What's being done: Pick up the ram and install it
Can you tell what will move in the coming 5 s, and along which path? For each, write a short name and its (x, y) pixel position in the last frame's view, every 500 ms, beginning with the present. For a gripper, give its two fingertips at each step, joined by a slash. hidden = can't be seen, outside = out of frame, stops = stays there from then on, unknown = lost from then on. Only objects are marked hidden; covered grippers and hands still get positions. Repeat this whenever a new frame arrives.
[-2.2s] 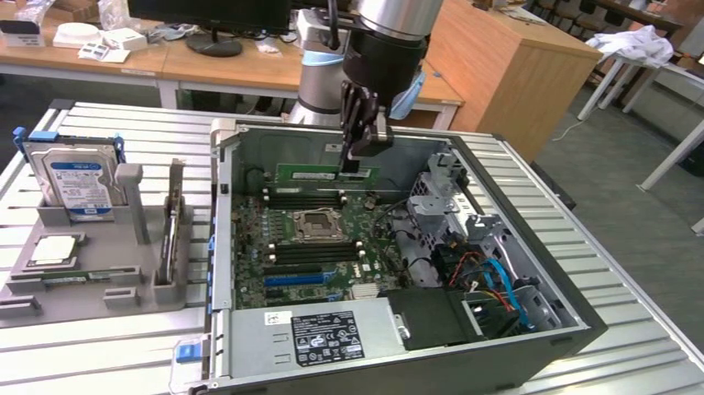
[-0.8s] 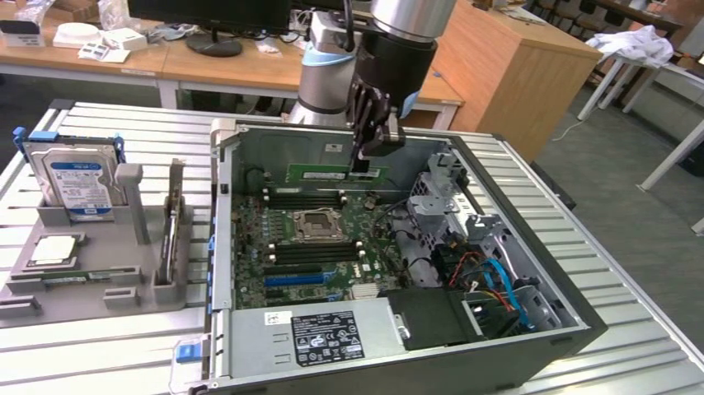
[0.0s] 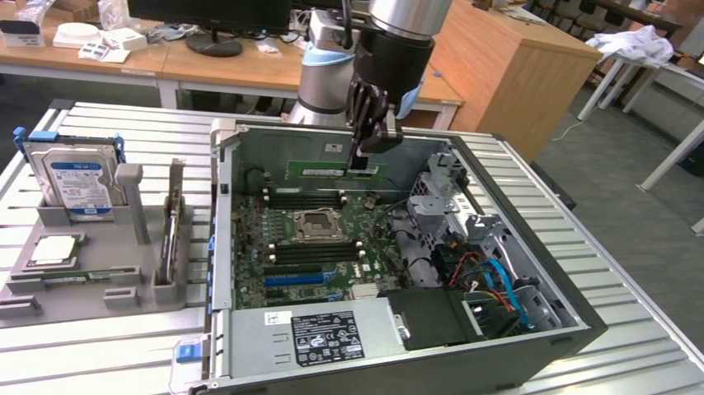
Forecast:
green RAM stick: (334, 171) (334, 173) (334, 174) (333, 176) (333, 179) (332, 183) (331, 187) (331, 192) stops
gripper: (355, 165)/(355, 166) (355, 165)/(355, 166) (354, 166)/(355, 167) (354, 170)/(354, 171) (352, 174)/(353, 175) (351, 179)/(352, 180) (350, 183)/(350, 184) (349, 186)/(349, 187) stops

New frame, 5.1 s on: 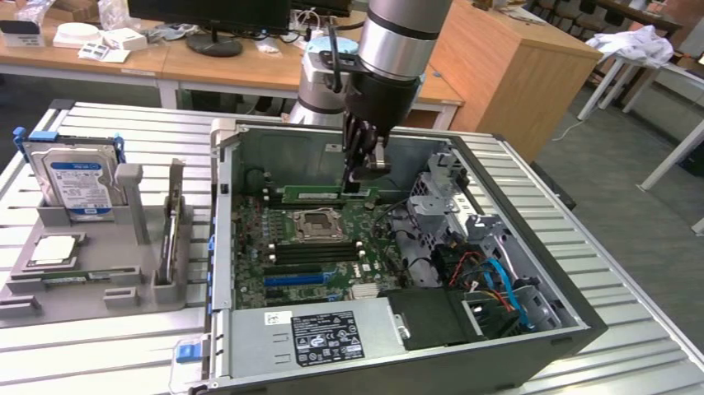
green RAM stick: (330, 195) (332, 195) (333, 194) (333, 194) (333, 195) (332, 199) (332, 202) (331, 206) (331, 209) (330, 212) (329, 215)
gripper: (348, 189)/(348, 190) (350, 189)/(351, 190) (351, 189)/(352, 190) (351, 189)/(352, 190) (351, 189)/(352, 190) (350, 193)/(351, 194) (349, 197)/(350, 198) (348, 201)/(348, 202) (347, 204)/(347, 205) stops

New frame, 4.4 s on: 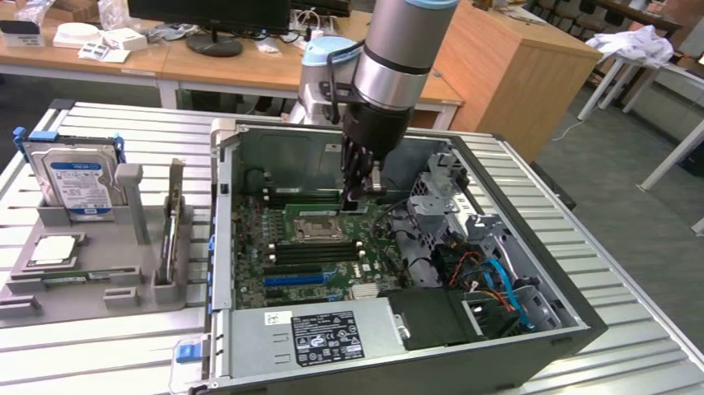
green RAM stick: (330, 212) (329, 215) (329, 217) (328, 219) (328, 222) (327, 224) (327, 227) (326, 229) stops
gripper: (347, 207)/(347, 208) (346, 209)/(346, 210) (345, 211)/(345, 212) (344, 214)/(345, 215) (344, 217)/(344, 217) (343, 219)/(343, 220) (342, 221)/(342, 222) (342, 224)/(342, 225) stops

